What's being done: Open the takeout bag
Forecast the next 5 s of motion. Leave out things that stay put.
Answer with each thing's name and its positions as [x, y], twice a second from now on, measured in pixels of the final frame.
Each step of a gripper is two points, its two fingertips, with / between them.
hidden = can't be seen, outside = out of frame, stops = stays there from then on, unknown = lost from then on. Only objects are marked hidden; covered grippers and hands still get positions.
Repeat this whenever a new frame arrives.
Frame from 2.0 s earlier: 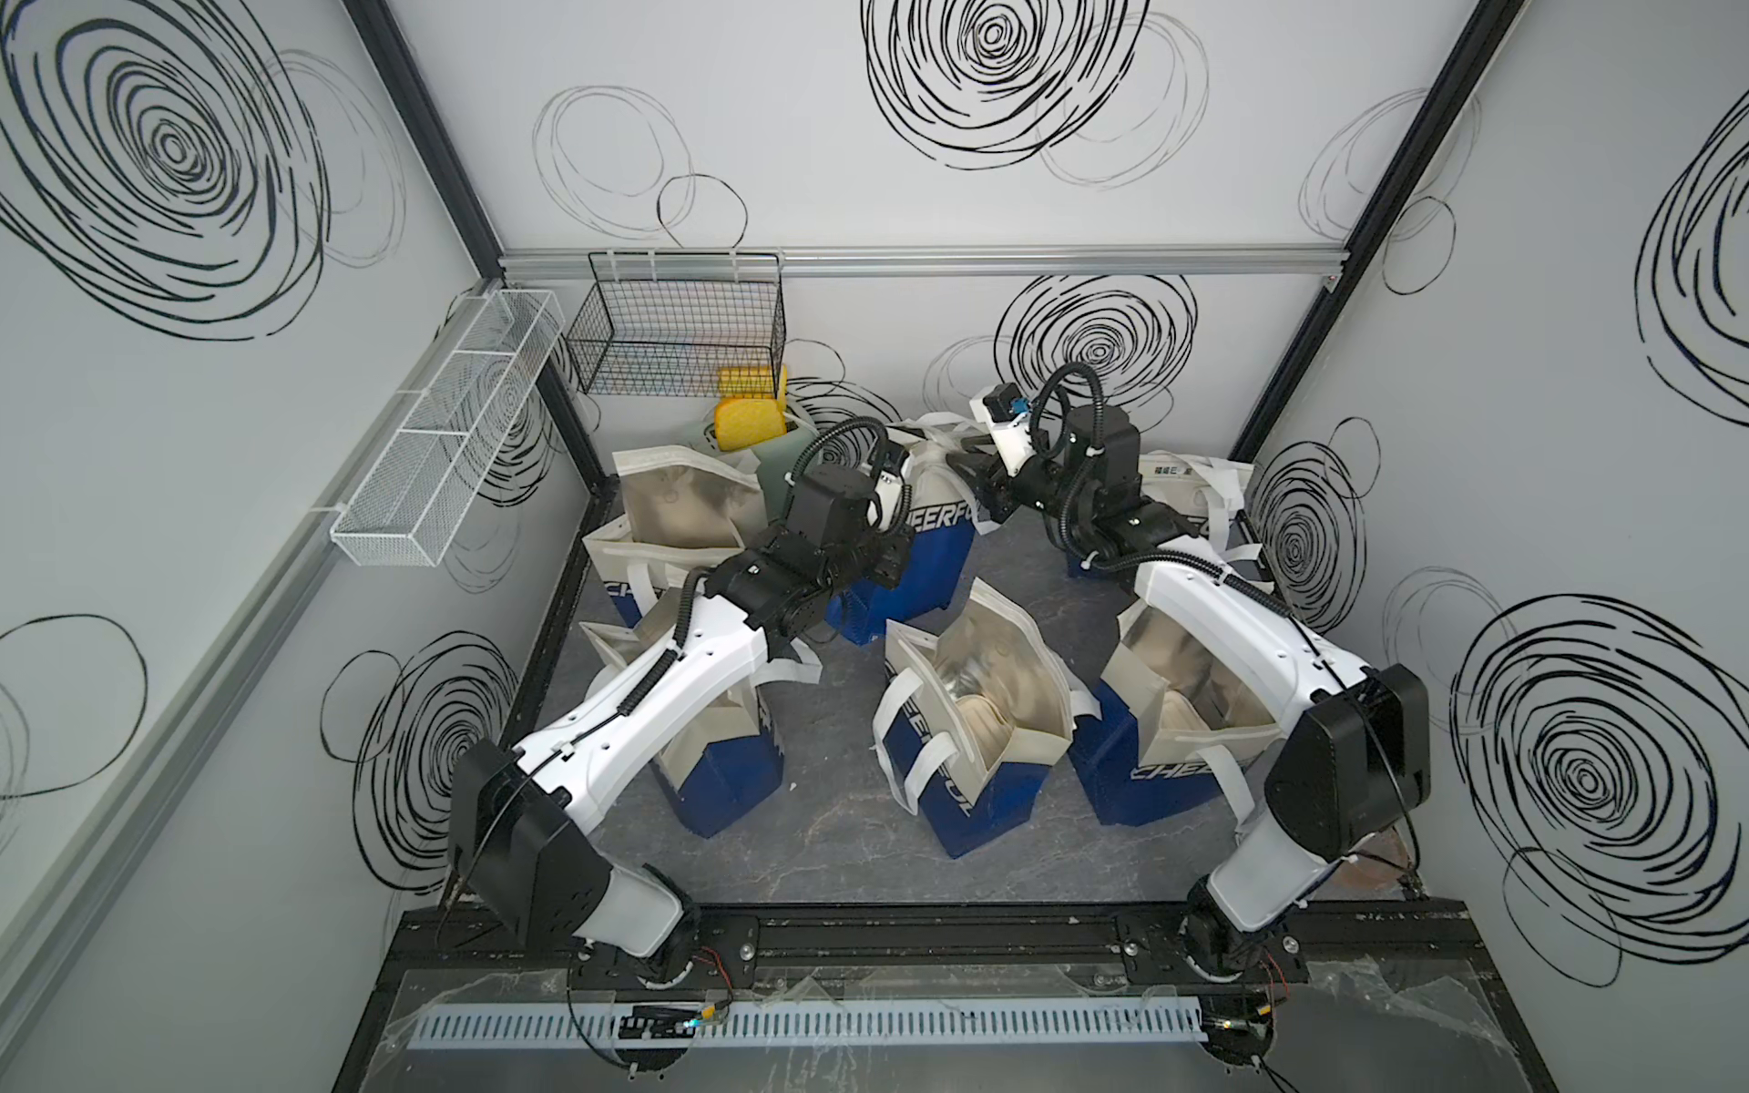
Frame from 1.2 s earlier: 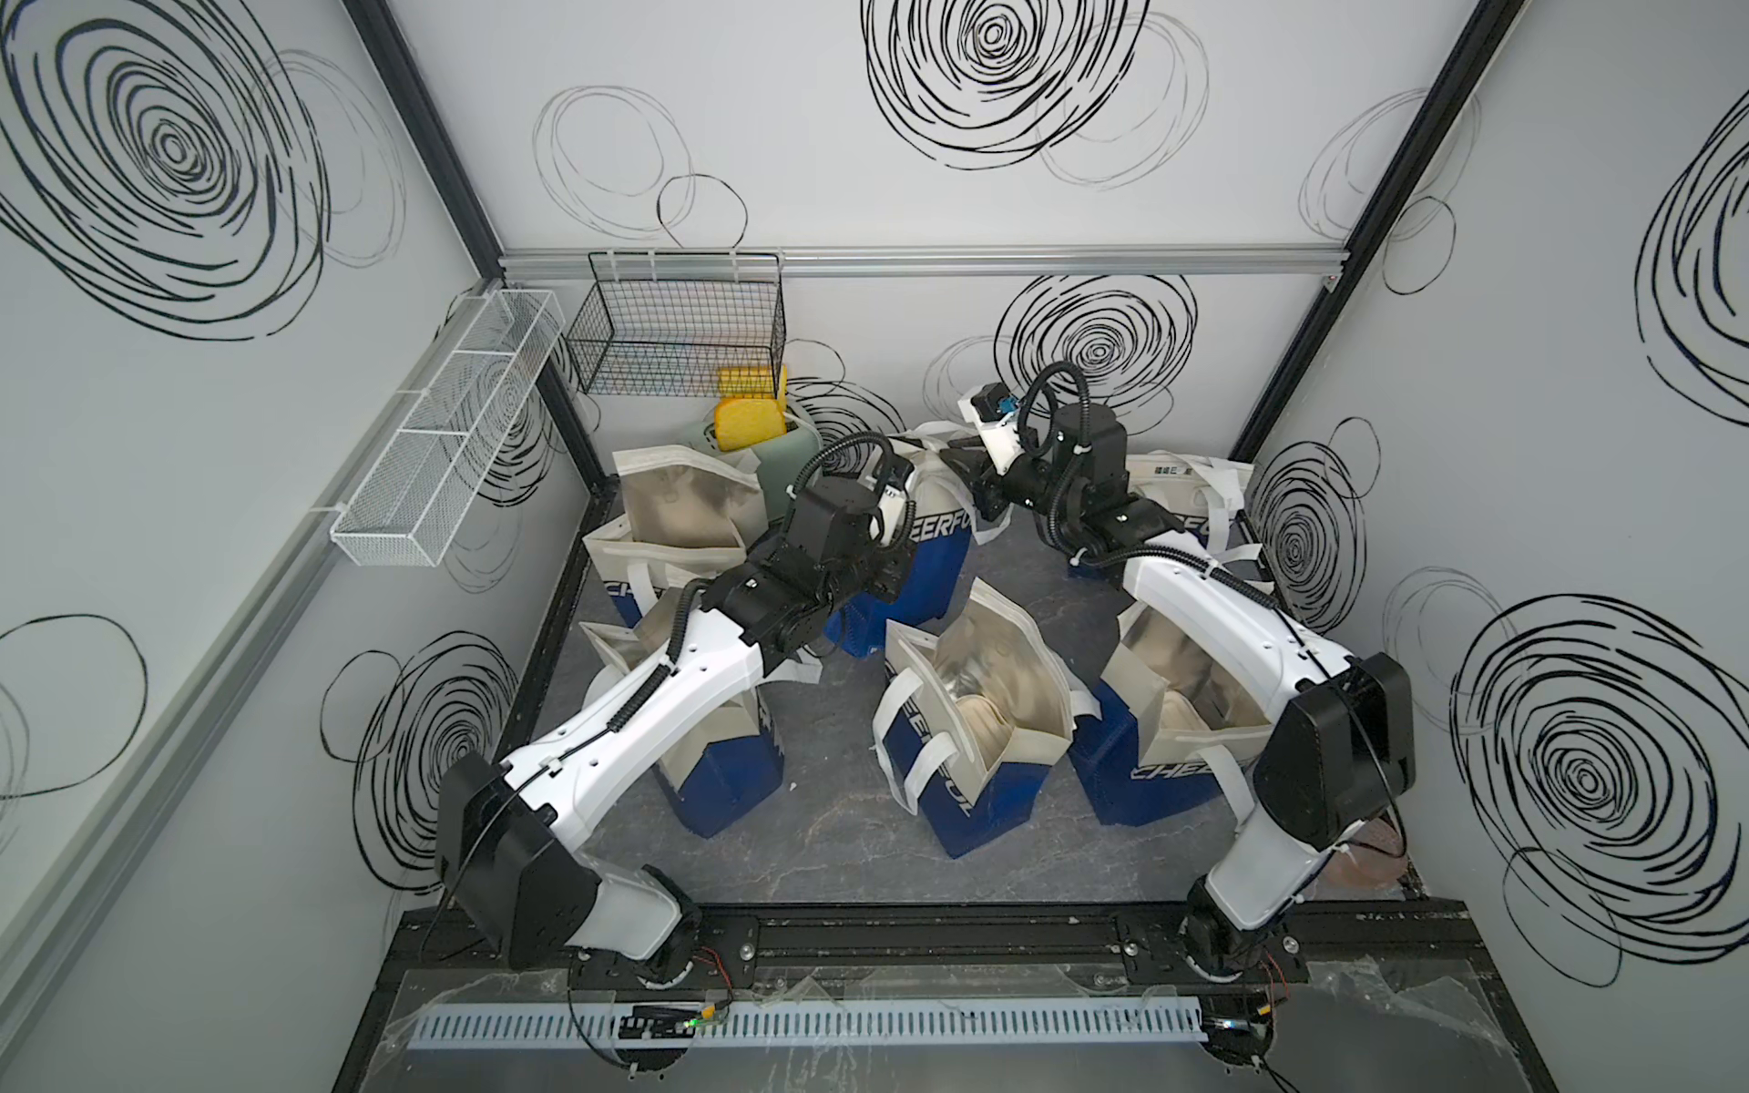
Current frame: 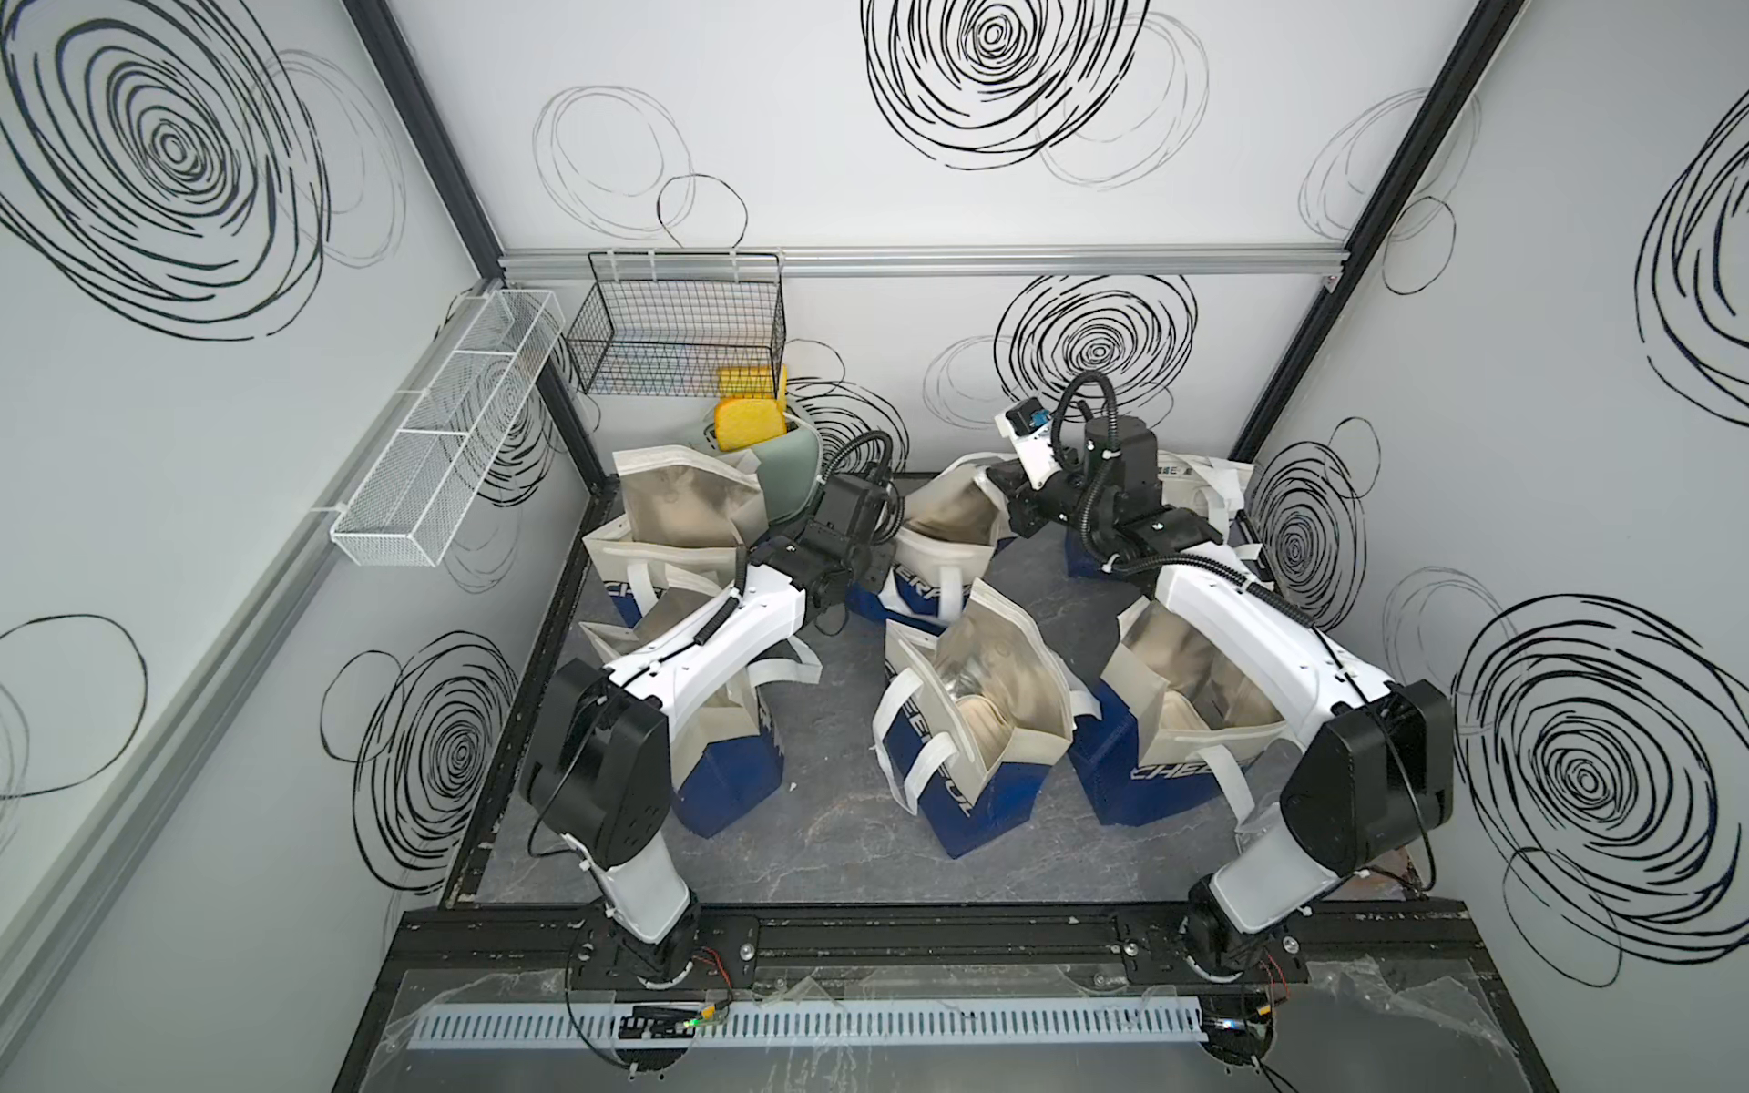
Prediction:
blue and beige takeout bag: [689, 713] [689, 713] [689, 713] [687, 714] [675, 716] [659, 716] stops
left gripper: [883, 555]/[894, 566] [858, 563]/[869, 574] [850, 568]/[864, 579] [866, 597]/[883, 610] [864, 623]/[883, 637] [857, 625]/[878, 639] [855, 626]/[877, 639] [855, 626]/[876, 639] [853, 626]/[874, 639] [860, 616]/[883, 632] [874, 598]/[899, 618]
right gripper: [989, 467]/[984, 481] [1017, 432]/[1033, 478] [987, 437]/[1006, 478] [1004, 427]/[1020, 466] [1030, 388]/[1041, 413] [1003, 449]/[1000, 470] [1006, 484]/[1001, 505] [1010, 501]/[1004, 522] [999, 494]/[993, 513] [987, 482]/[982, 502] [973, 473]/[967, 495]

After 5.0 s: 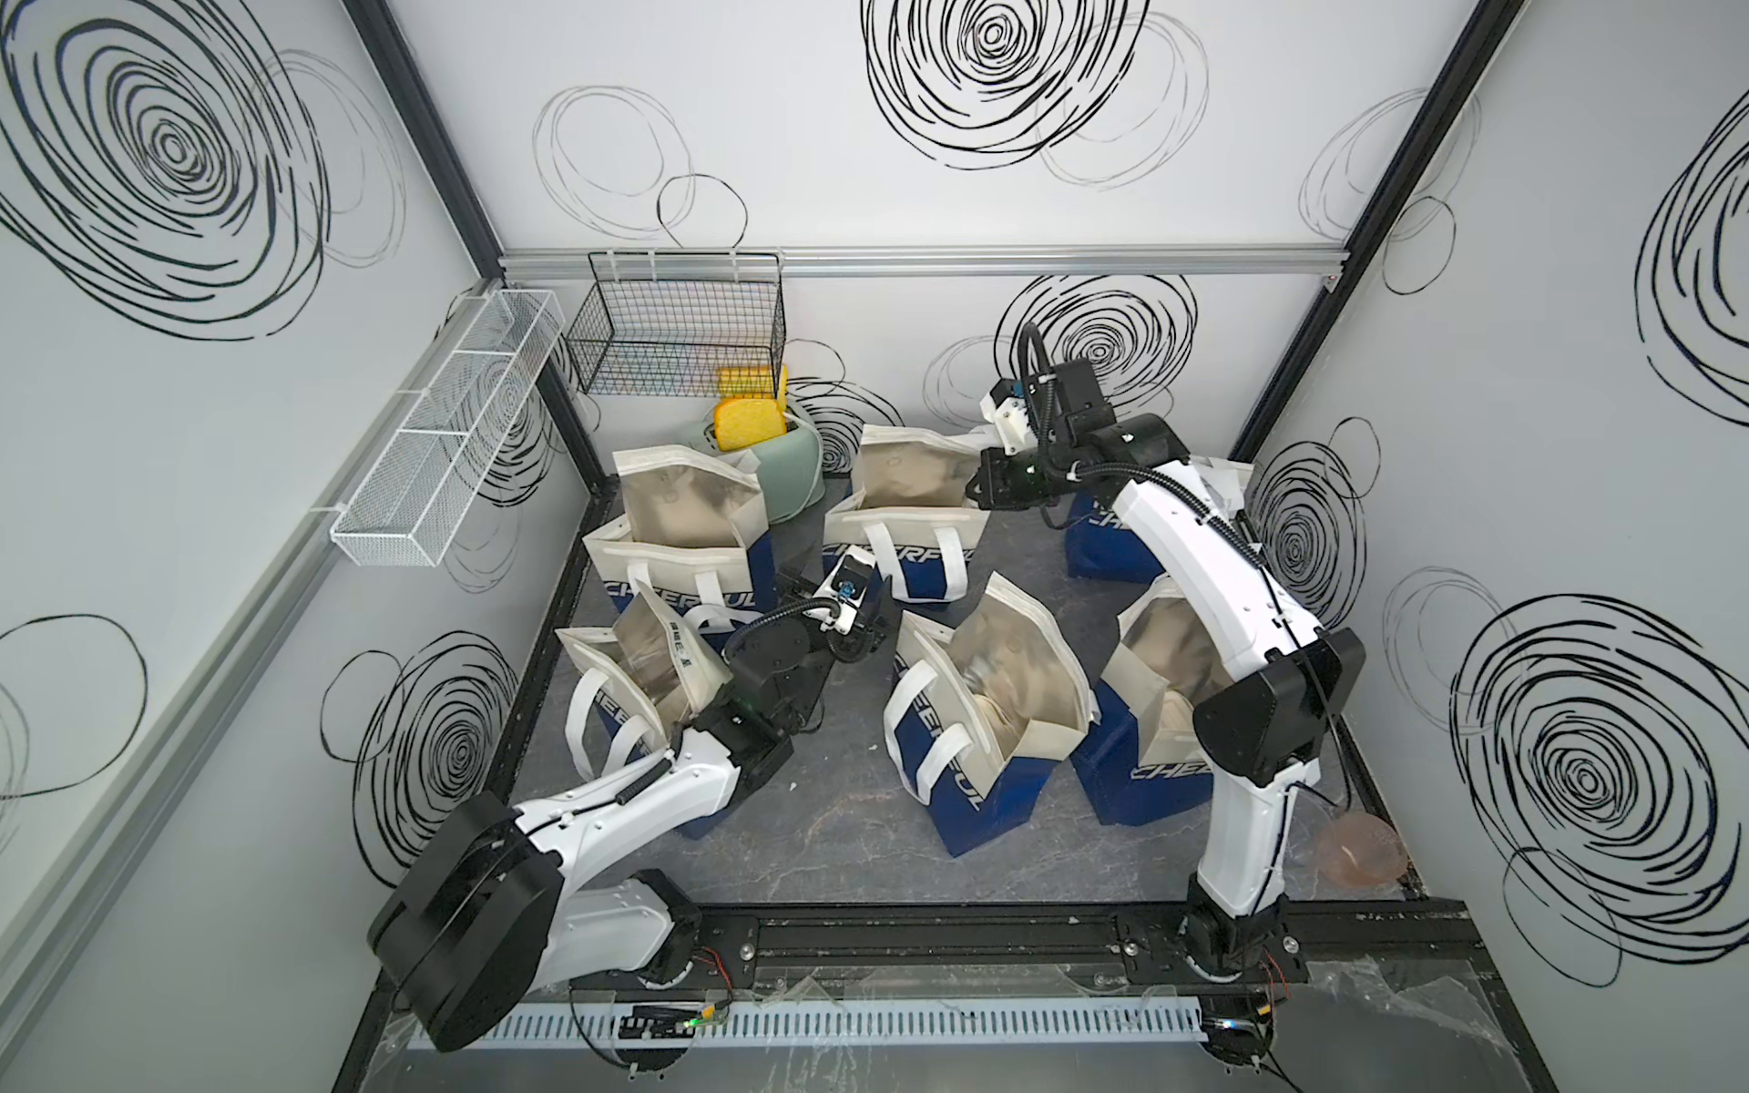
blue and beige takeout bag: [907, 519] [896, 525] [885, 530] [874, 536] stops
left gripper: [874, 598]/[899, 618] [877, 565]/[891, 597] [880, 531]/[883, 576] [883, 497]/[874, 555] [910, 484]/[900, 525] [1012, 477]/[994, 506] [1057, 498]/[1032, 526] [1053, 493]/[1029, 523] [1058, 501]/[1033, 528] stops
right gripper: [973, 473]/[967, 495] [954, 472]/[948, 493] [935, 471]/[929, 491] [915, 470]/[910, 489] [977, 427]/[974, 444] [1133, 433]/[1127, 461] [1216, 391]/[1207, 424] [1269, 364]/[1257, 383] [1188, 381]/[1172, 400] [1200, 400]/[1185, 420] [1212, 419]/[1198, 440]

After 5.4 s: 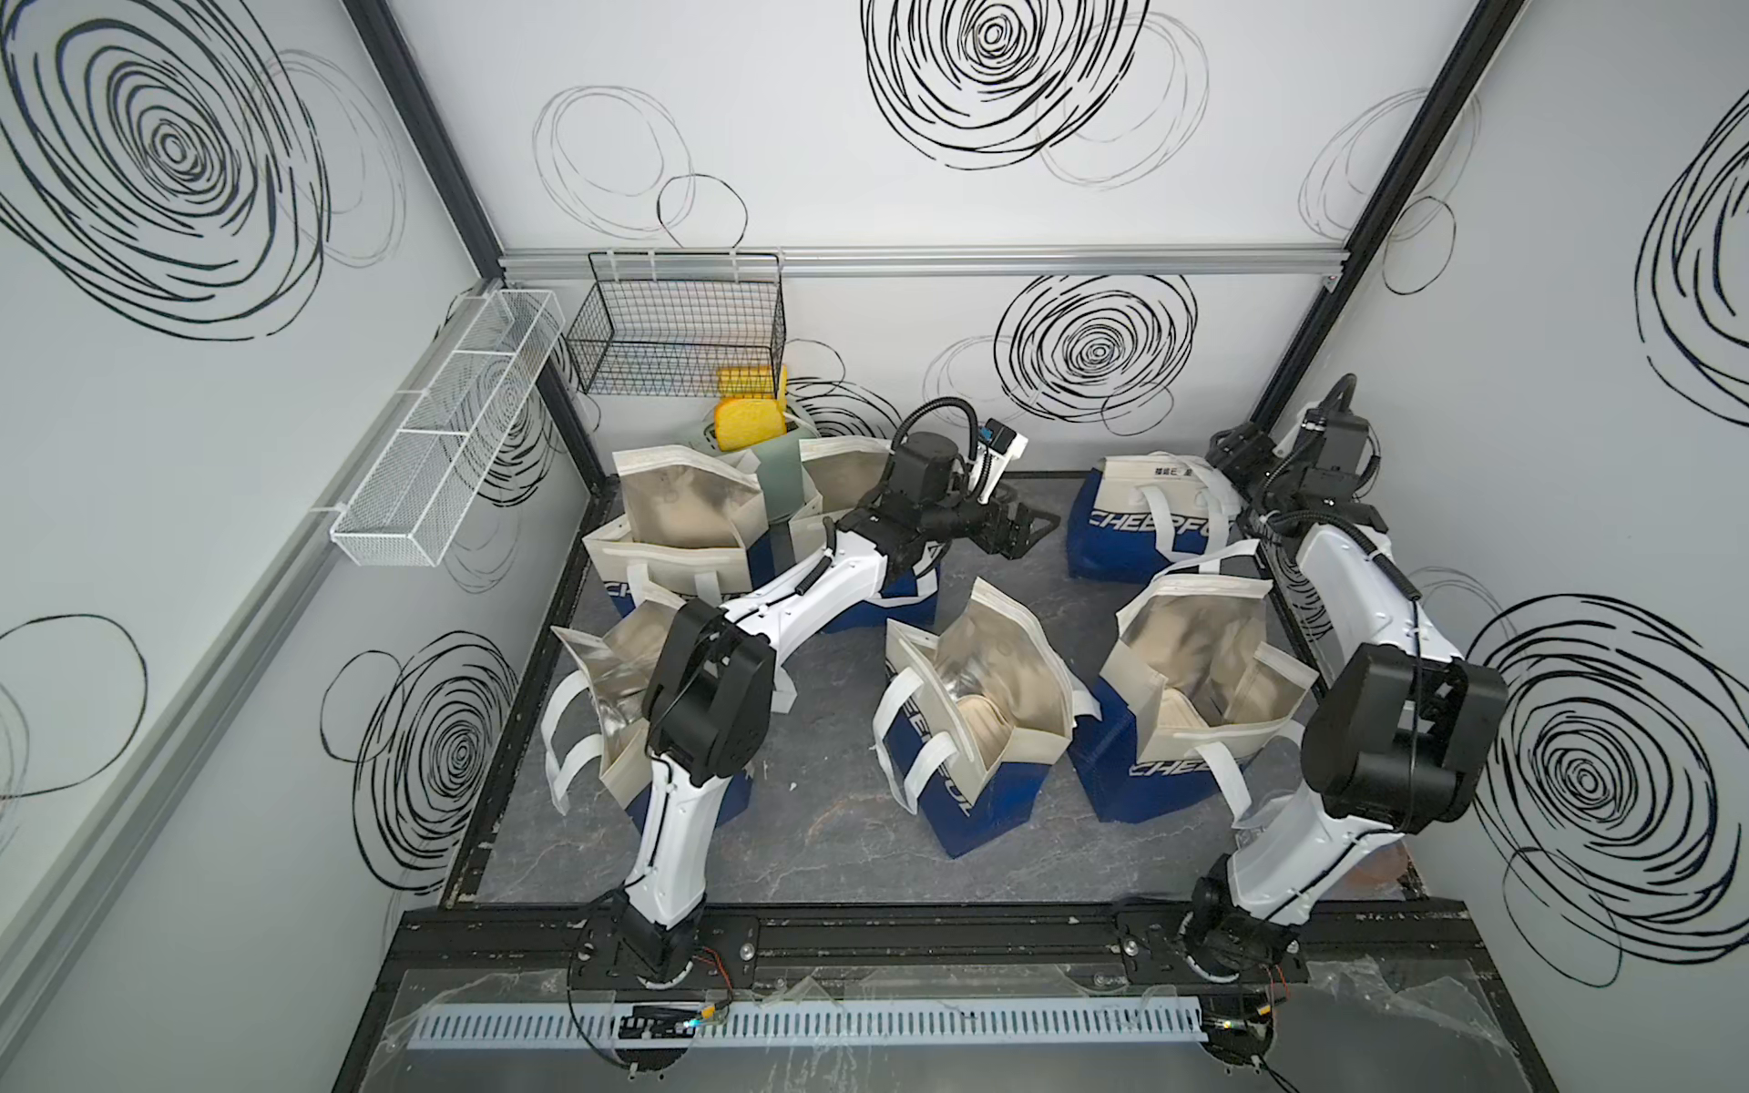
blue and beige takeout bag: [1153, 516] [1132, 520] [1111, 524] [1082, 528] [1062, 531] [1061, 532] [1063, 534] [1063, 530] [1057, 517] stops
left gripper: [1058, 516]/[1036, 541] [1053, 520]/[1033, 544] [1048, 524]/[1031, 546] [1043, 523]/[1029, 543] [1040, 526]/[1026, 544] [1036, 536]/[1023, 553] [1036, 535]/[1021, 555] [1033, 524]/[1018, 548] [1027, 508]/[1016, 531] stops
right gripper: [1222, 434]/[1208, 456] [1195, 441]/[1190, 464] [1169, 447]/[1173, 471] [1136, 450]/[1151, 476] [1112, 451]/[1135, 478] [1105, 451]/[1132, 478] [1106, 446]/[1131, 474] [1094, 451]/[1112, 476] [1054, 477]/[1063, 499] [1028, 495]/[1030, 514] [1020, 489]/[1023, 509]

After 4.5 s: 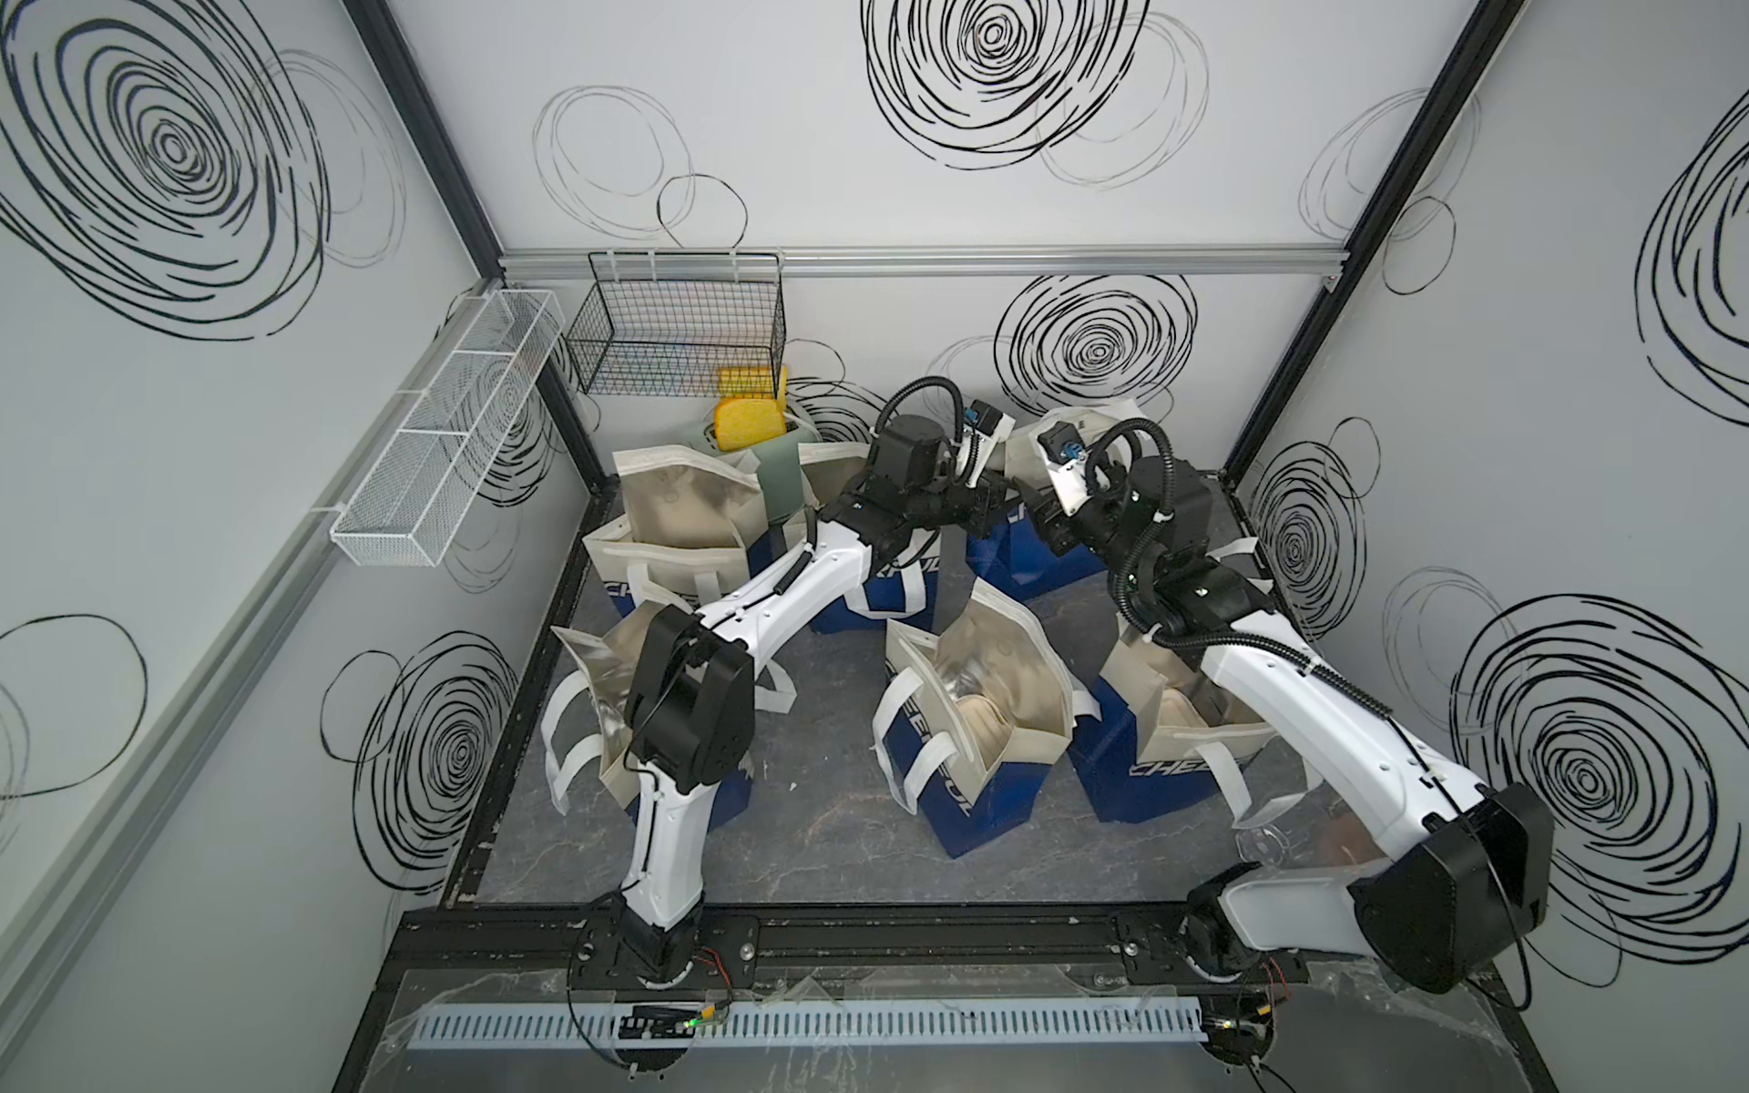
blue and beige takeout bag: [864, 536] [864, 533] [861, 530] [861, 530] [859, 529] [856, 528] [828, 526] stops
blue and beige takeout bag: [1052, 508] [1057, 511] [1055, 514] [1052, 516] [1045, 521] [1029, 532] [1008, 526] [1019, 545] stops
right gripper: [1028, 495]/[1030, 514] [1020, 489]/[1023, 509] [1014, 492]/[1017, 511] [1011, 494]/[1014, 514] [1020, 490]/[1024, 509] [1042, 479]/[1048, 498] [1048, 477]/[1055, 500] [1050, 466]/[1063, 501] [1033, 484]/[1049, 519] stops

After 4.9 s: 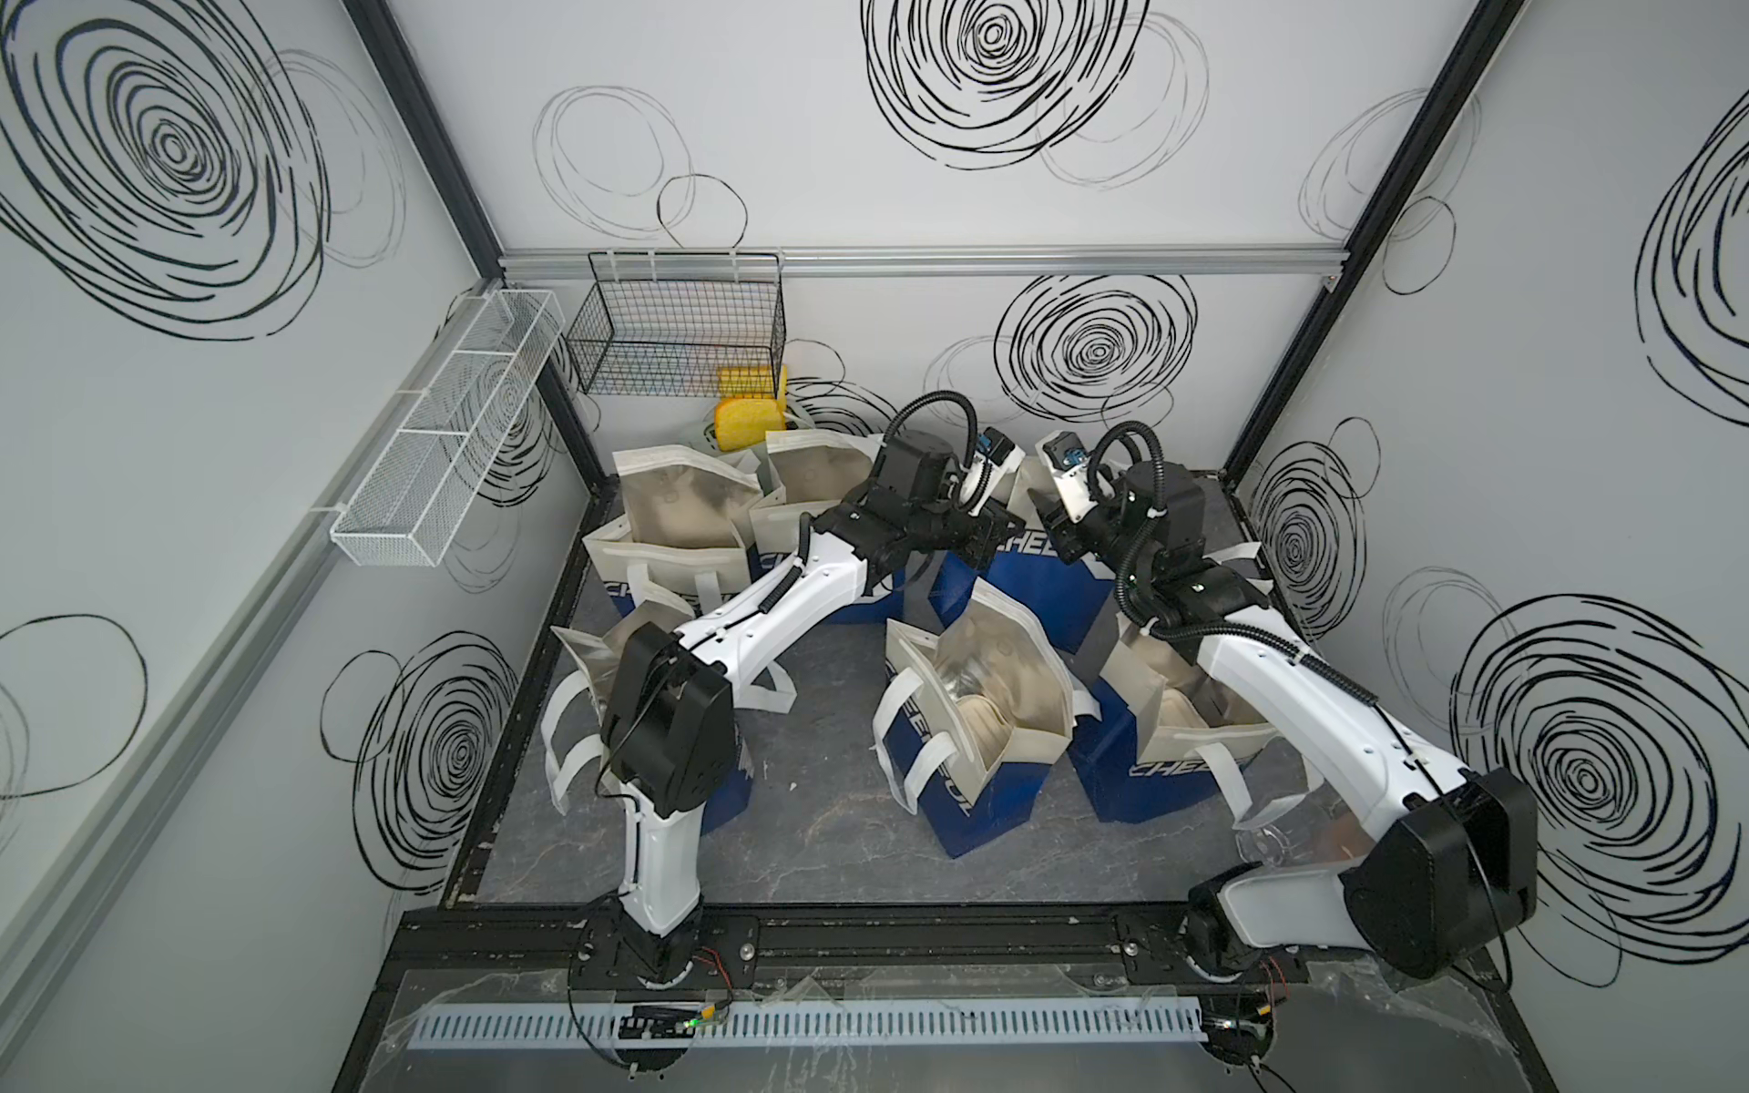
blue and beige takeout bag: [1030, 546] [1028, 552] [1020, 556] [1005, 544] [995, 528] [995, 525] stops
left gripper: [1028, 522]/[1014, 541] [1028, 527]/[1014, 546] [1020, 531]/[1006, 550] [1012, 523]/[998, 543] [1010, 512]/[996, 534] [1011, 514]/[997, 535] [1008, 517]/[995, 537] [985, 504]/[975, 525] stops
right gripper: [1028, 492]/[1044, 527] [1033, 486]/[1047, 522] [1029, 503]/[1041, 531] [1041, 504]/[1050, 528] [1057, 497]/[1065, 520] [1060, 495]/[1068, 517] [1058, 490]/[1067, 513] [1040, 472]/[1055, 507] [1008, 479]/[1032, 516] [1000, 468]/[1025, 507] [1003, 459]/[1022, 500]

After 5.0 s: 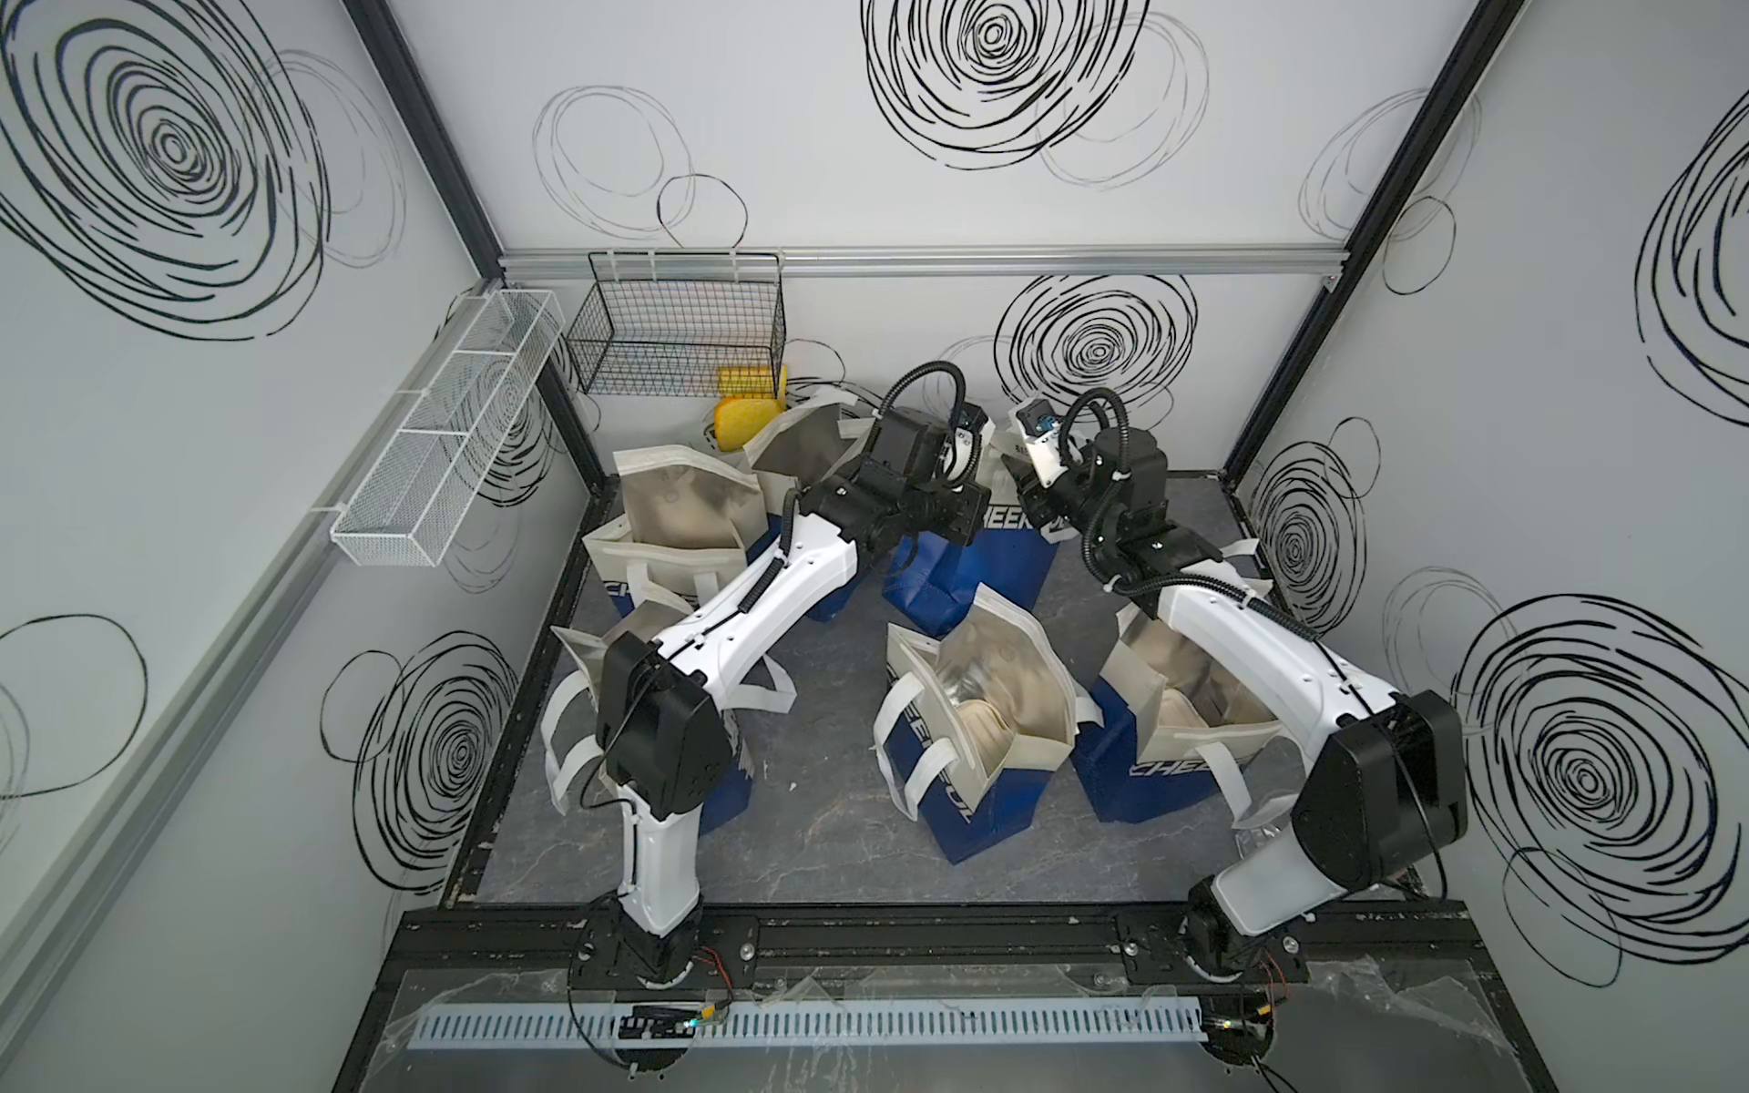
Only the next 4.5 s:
right gripper: [1003, 459]/[1022, 500] [1000, 456]/[1019, 500] [997, 484]/[1014, 508] [1012, 486]/[1025, 509] [1027, 488]/[1037, 510] [1028, 487]/[1040, 512] [1007, 482]/[1031, 515] [1013, 462]/[1038, 500] [1058, 426]/[1083, 477] [1047, 431]/[1073, 481]

